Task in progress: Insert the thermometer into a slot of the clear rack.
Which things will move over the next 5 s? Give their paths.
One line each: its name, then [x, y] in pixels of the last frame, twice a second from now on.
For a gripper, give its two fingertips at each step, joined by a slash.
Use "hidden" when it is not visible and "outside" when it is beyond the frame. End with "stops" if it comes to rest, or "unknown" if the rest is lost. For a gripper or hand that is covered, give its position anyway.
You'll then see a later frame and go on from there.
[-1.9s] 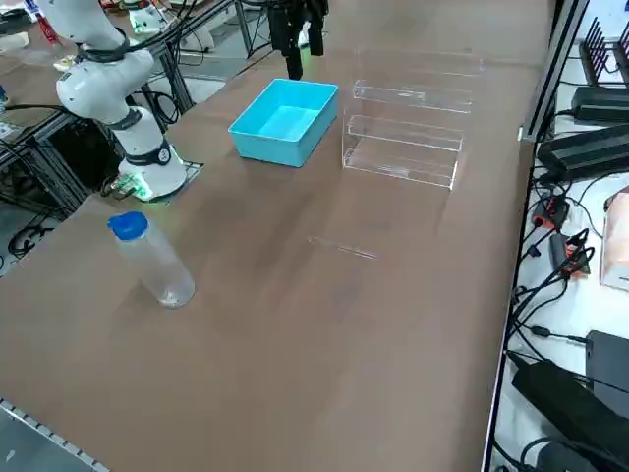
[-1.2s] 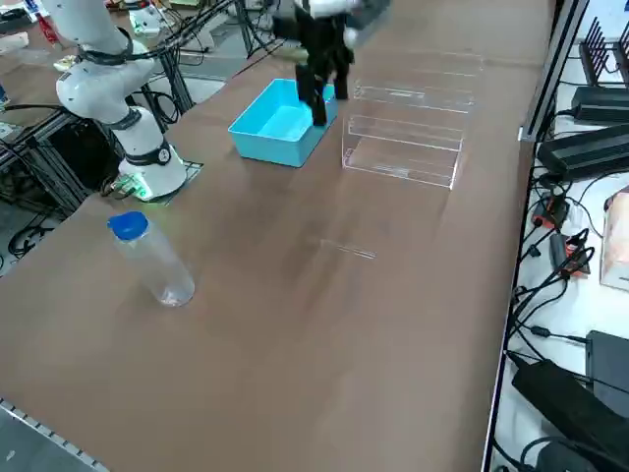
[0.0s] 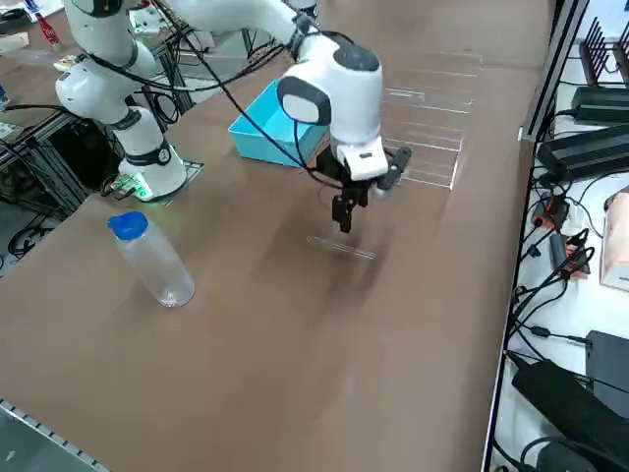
clear tube-shaped thermometer: [342, 248] [342, 248] [342, 248] [342, 248] [342, 248] [343, 245] [344, 241] [346, 237] [357, 204] [371, 162] [380, 145]
gripper: [345, 230]/[363, 205] [340, 246]/[357, 221] [337, 257]/[354, 234] [338, 259]/[353, 238] [337, 261]/[351, 242] [340, 259]/[349, 246] [343, 254]/[347, 248] [345, 247]/[349, 241] [354, 213]/[358, 207] [372, 168]/[375, 162] [381, 139]/[384, 133]

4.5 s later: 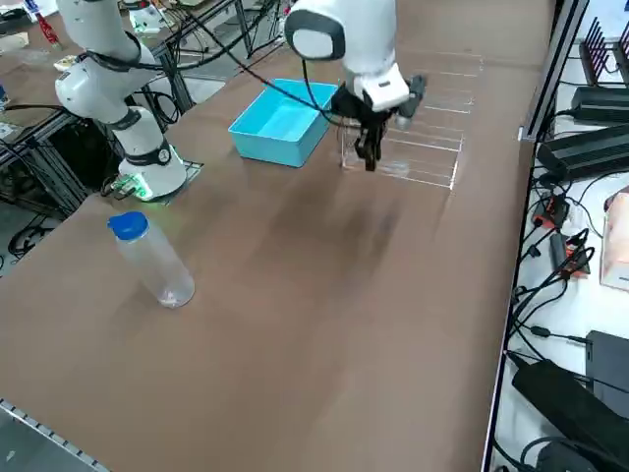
clear tube-shaped thermometer: [371, 162] [380, 145] [388, 127] [394, 114] [395, 116] [396, 117] [396, 119] [397, 122] [397, 125] [397, 128] [398, 132]
gripper: [372, 168]/[375, 162] [381, 139]/[384, 133] [389, 124]/[391, 118] [395, 119]/[398, 113] [397, 120]/[399, 115] [397, 123]/[399, 117] [399, 123]/[402, 118] [400, 127]/[403, 121] [398, 129]/[401, 124] [398, 130]/[401, 124] [396, 135]/[403, 121]

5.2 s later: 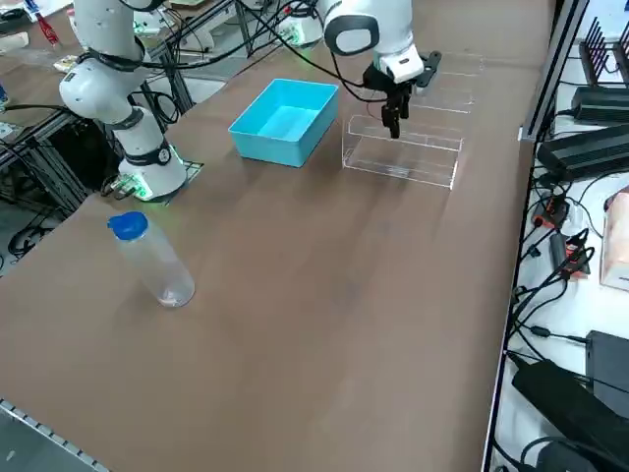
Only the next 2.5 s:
gripper: [396, 137]/[405, 118] [398, 135]/[410, 112] [383, 125]/[398, 104] [360, 117]/[375, 95] [329, 101]/[342, 80] [307, 91]/[323, 67]

